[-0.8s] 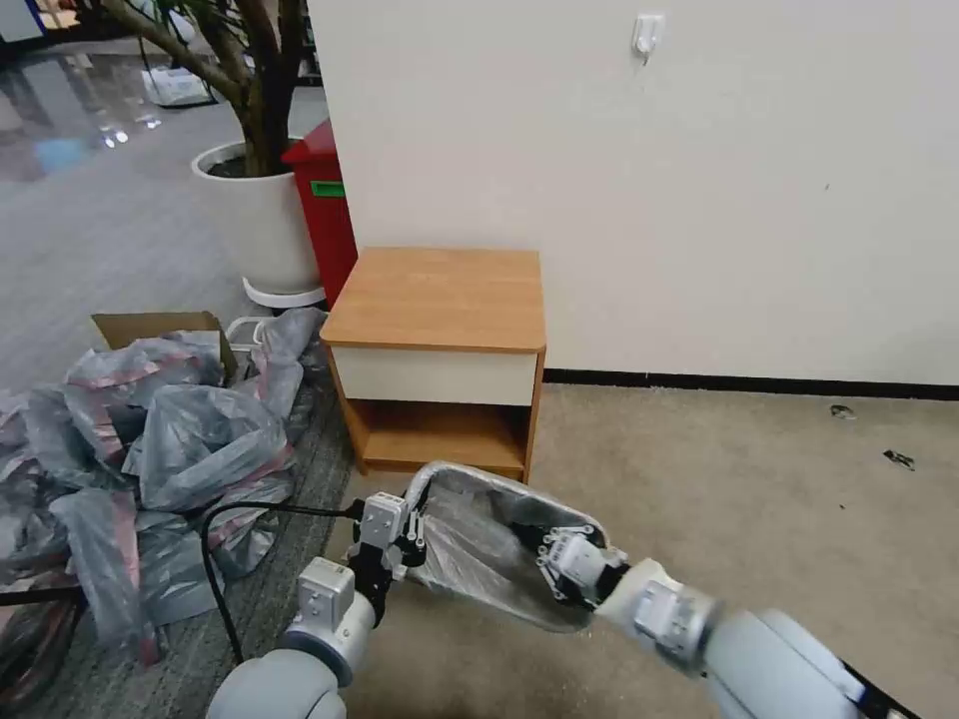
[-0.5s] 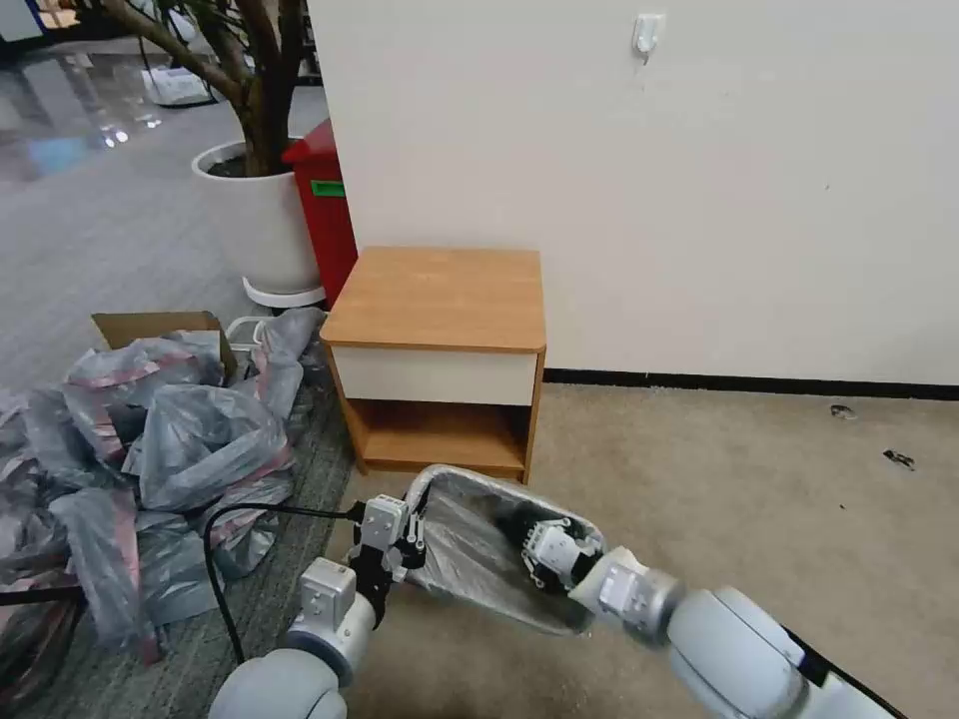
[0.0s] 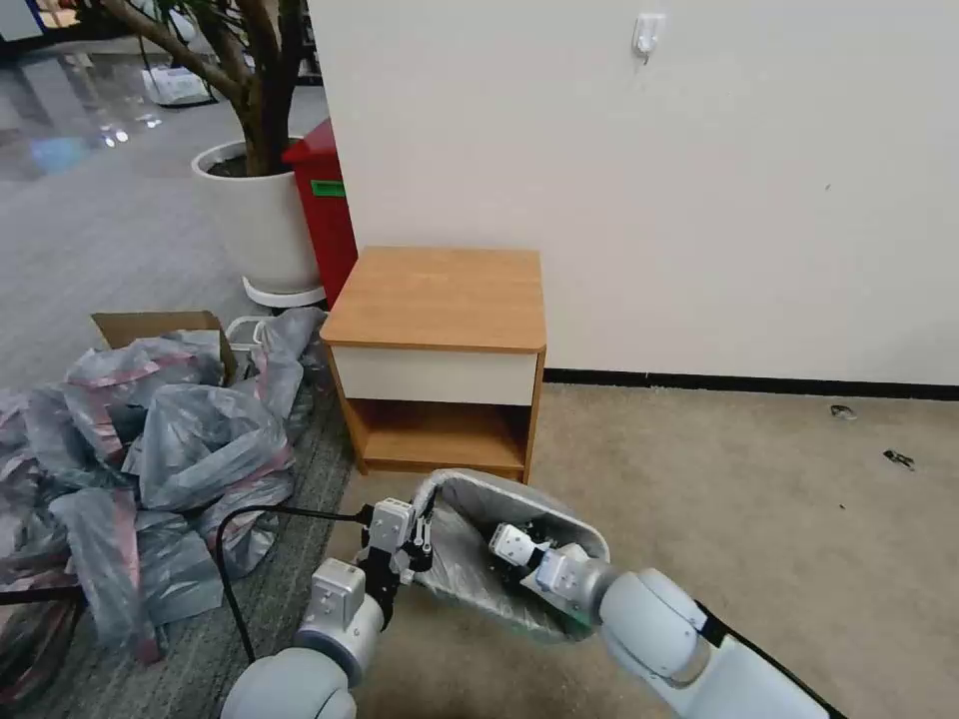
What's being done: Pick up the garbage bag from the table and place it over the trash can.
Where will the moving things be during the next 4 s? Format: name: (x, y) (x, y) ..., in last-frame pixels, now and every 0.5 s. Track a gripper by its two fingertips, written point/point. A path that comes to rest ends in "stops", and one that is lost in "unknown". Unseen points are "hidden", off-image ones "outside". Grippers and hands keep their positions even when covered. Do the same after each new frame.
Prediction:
gray garbage bag: (506, 556) (505, 557) (491, 544) (512, 559) (512, 593) (520, 593) (529, 587) stops
rectangular trash can: (506, 559) (505, 560) (491, 547) (512, 562) (512, 596) (520, 596) (527, 593) stops
robot's left gripper: (432, 492)/(434, 492) (432, 492)/(435, 492) (413, 498)/(416, 498) (427, 526)/(429, 526) (428, 563)/(429, 563) (424, 567)/(441, 565) (408, 553)/(455, 551) (377, 477)/(435, 486) (347, 468)/(410, 478)
robot's right gripper: (479, 532)/(479, 532) (463, 530)/(463, 531) (485, 520)/(485, 520) (566, 423)/(550, 432) (561, 443)/(504, 468) (557, 448)/(487, 483) (561, 445)/(492, 477) (630, 467)/(558, 476) (649, 480)/(577, 487)

